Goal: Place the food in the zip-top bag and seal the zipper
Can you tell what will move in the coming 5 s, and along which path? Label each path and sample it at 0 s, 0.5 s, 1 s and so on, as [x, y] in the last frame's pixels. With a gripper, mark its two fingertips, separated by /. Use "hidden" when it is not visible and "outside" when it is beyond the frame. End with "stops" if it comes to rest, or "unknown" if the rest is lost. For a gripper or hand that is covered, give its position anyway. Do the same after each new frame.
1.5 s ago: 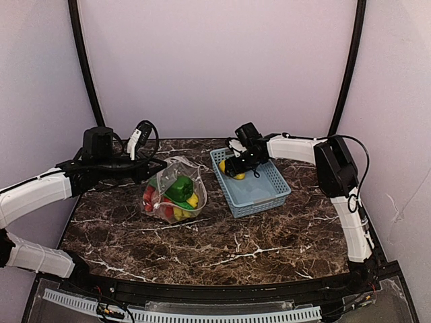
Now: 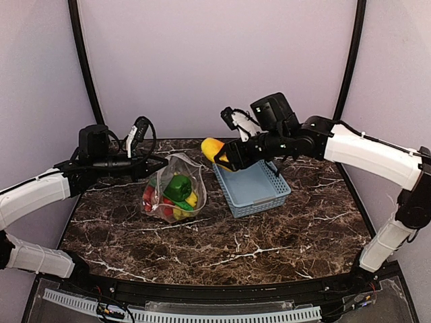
yellow-orange mango: [217, 153] [200, 171] [184, 189] [175, 199] [172, 204] [168, 209] [168, 211] [164, 207] [160, 203] [174, 208] [184, 210]
clear zip-top bag: [174, 189] [173, 189] [173, 190] [173, 190] [173, 189] [172, 189] [172, 189] [169, 184] [168, 178] [187, 188] [200, 194]
green bell pepper: [178, 188] [177, 187] [176, 187] [175, 186] [174, 186] [173, 186] [173, 186] [169, 181] [166, 175] [185, 186] [199, 193]
yellow banana bunch: [182, 209] [182, 210] [181, 210] [181, 210] [180, 209] [180, 208] [180, 208] [180, 203] [184, 199] [205, 212] [219, 220]
yellow lemon: [191, 199] [190, 199] [190, 199] [189, 199] [189, 199] [188, 199] [188, 199] [184, 191] [183, 182] [203, 195] [216, 204]
green cucumber: [176, 201] [176, 201] [176, 201] [176, 200] [176, 200] [176, 200] [176, 200] [173, 196] [172, 191] [187, 197] [197, 199]
red fruit cluster: [157, 202] [156, 202] [156, 202] [155, 203] [155, 203] [155, 203] [155, 203] [159, 205] [168, 209] [198, 223] [218, 232]
left gripper: [168, 161]/[168, 164] [168, 161]/[168, 164] [167, 161]/[167, 164] [167, 161]/[167, 163] [166, 160]/[166, 163] [166, 160]/[166, 163] [166, 160]/[166, 163] [163, 152]/[163, 155] [159, 143]/[159, 145] [161, 157]/[161, 160] [157, 171]/[158, 177]
right gripper: [215, 157]/[230, 170] [198, 171]/[210, 184] [181, 184]/[191, 199] [174, 188]/[183, 202] [174, 186]/[184, 199] [174, 184]/[184, 195] [188, 186]/[196, 197] [190, 178]/[195, 186] [185, 164]/[187, 168] [192, 159]/[194, 163] [198, 155]/[200, 158]

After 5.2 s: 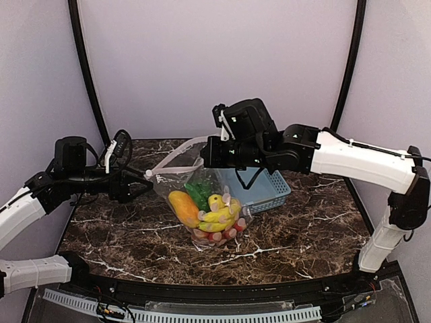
yellow-orange mango: [184, 209] [185, 209] [185, 209] [185, 209] [184, 210] [184, 210] [176, 198] [172, 195] [173, 203] [173, 209] [172, 212]
clear zip-top bag: [201, 193] [201, 193] [201, 193] [201, 192] [201, 192] [200, 192] [195, 185] [193, 186] [195, 195] [195, 201] [195, 203]
green bell pepper: [200, 192] [201, 192] [201, 193] [201, 194] [201, 194] [199, 194] [195, 186] [194, 186] [195, 195] [194, 201] [194, 205]
yellow banana bunch: [218, 219] [219, 219] [219, 220] [220, 220] [220, 220] [219, 220] [210, 213] [204, 215] [203, 225] [202, 232] [202, 235]
yellow lemon: [217, 203] [217, 204] [216, 203] [217, 204] [217, 204] [216, 204] [209, 201] [204, 205] [203, 214] [202, 221] [202, 224]
green cucumber: [197, 198] [198, 198] [198, 199] [199, 200] [199, 200] [198, 200] [191, 193] [187, 193] [187, 202] [187, 208] [187, 211]
red fruit cluster: [218, 231] [218, 231] [218, 232] [218, 232] [218, 232] [217, 232] [205, 223] [195, 222] [192, 229] [190, 233] [190, 234]
left gripper: [149, 177]/[153, 186] [153, 175]/[154, 180] [155, 172]/[154, 175] [155, 172]/[155, 175] [155, 173]/[155, 176] [154, 173]/[154, 176] [146, 166]/[146, 169] [144, 166]/[144, 169] [149, 173]/[149, 175] [151, 177]/[151, 179] [150, 181]/[150, 183]
right gripper: [200, 153]/[201, 157] [203, 155]/[203, 159] [201, 150]/[206, 162] [226, 131]/[233, 141] [227, 140]/[233, 145] [218, 141]/[220, 145] [227, 144]/[227, 147] [225, 147]/[229, 151] [211, 150]/[220, 155] [181, 169]/[199, 177] [158, 180]/[171, 185]

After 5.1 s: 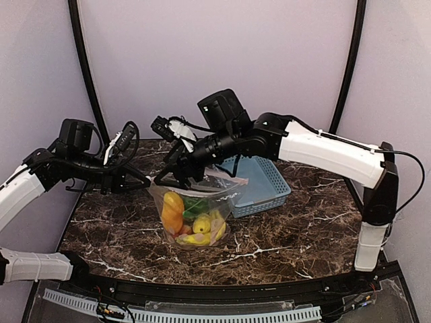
right gripper: [155, 180]/[166, 185] [154, 183]/[157, 186] [156, 179]/[158, 182] [157, 178]/[159, 181] [157, 178]/[159, 181] [157, 178]/[160, 181] [155, 180]/[159, 184] [149, 175]/[153, 179] [146, 176]/[149, 180] [145, 175]/[148, 179] [150, 173]/[152, 177]

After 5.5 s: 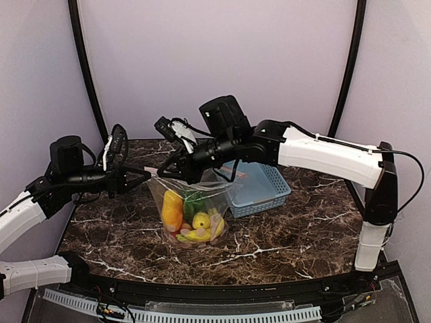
yellow-orange mango: [172, 210] [171, 208] [170, 207] [169, 206] [168, 204] [167, 203] [166, 201] [166, 201] [165, 200] [162, 198] [161, 194]
clear zip-top bag: [193, 203] [192, 203] [192, 203] [191, 203] [189, 203] [188, 202] [187, 201] [186, 200] [185, 199] [182, 197] [181, 191]
green bell pepper: [194, 203] [193, 202] [193, 202] [192, 201] [192, 200] [192, 198] [191, 197] [190, 196] [189, 195] [186, 193] [184, 187]
yellow banana bunch: [201, 232] [199, 232] [198, 232] [197, 231] [195, 230] [194, 229] [192, 228] [191, 227] [190, 226] [188, 224] [186, 217]
yellow lemon: [201, 221] [199, 221] [198, 221] [197, 221] [195, 220] [193, 219] [191, 218] [190, 217] [188, 216] [186, 213] [185, 205]
green cucumber: [186, 208] [185, 207] [184, 206] [183, 205] [181, 203] [179, 201] [177, 199] [176, 198] [174, 197] [173, 195] [173, 186]
red fruit cluster: [189, 234] [189, 234] [189, 234] [188, 234] [188, 234] [188, 234] [187, 234] [187, 234] [186, 233] [184, 232] [181, 227]
left gripper: [151, 174]/[151, 177] [150, 171]/[150, 174] [149, 168]/[149, 171] [148, 167]/[148, 170] [147, 165]/[147, 168] [146, 162]/[146, 165] [145, 160]/[145, 162] [144, 159]/[144, 162] [144, 158]/[144, 161] [142, 156]/[142, 159] [142, 149]/[142, 152]
right gripper: [157, 172]/[159, 176] [167, 172]/[169, 176] [177, 173]/[179, 176] [186, 174]/[188, 177] [194, 175]/[196, 178] [202, 176]/[204, 179] [211, 178]/[213, 181] [217, 179]/[219, 183] [219, 180]/[221, 183] [221, 181]/[223, 184] [232, 177]/[241, 185]

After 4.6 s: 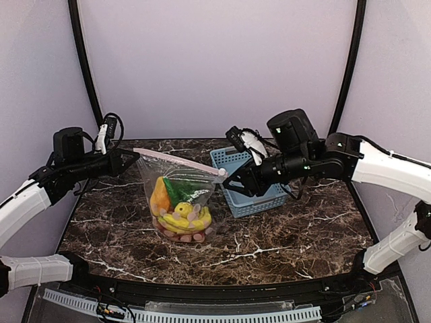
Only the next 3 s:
yellow-orange mango: [160, 197] [162, 193] [164, 190] [167, 187] [170, 184] stops
clear zip-top bag: [180, 194] [181, 190] [183, 186] [185, 183] stops
green bell pepper: [184, 190] [185, 186] [186, 182] [187, 179] stops
yellow banana bunch: [186, 220] [186, 215] [186, 209] [188, 199] [190, 189] stops
yellow lemon: [184, 210] [185, 203] [187, 197] [189, 192] [191, 187] stops
green cucumber: [172, 192] [174, 184] [177, 177] [183, 170] [188, 164] stops
red fruit cluster: [182, 230] [181, 226] [179, 220] [178, 212] [177, 203] stops
left gripper: [140, 154]/[140, 157] [143, 148]/[143, 150] [140, 144]/[141, 147] [126, 145]/[128, 149] [112, 146]/[116, 152] [94, 159]/[92, 177] [92, 164]/[91, 182]
right gripper: [223, 182]/[226, 187] [236, 175]/[246, 185] [251, 168]/[267, 181] [273, 162]/[285, 174] [295, 156]/[304, 166] [313, 162]/[318, 181] [319, 165]/[323, 186]

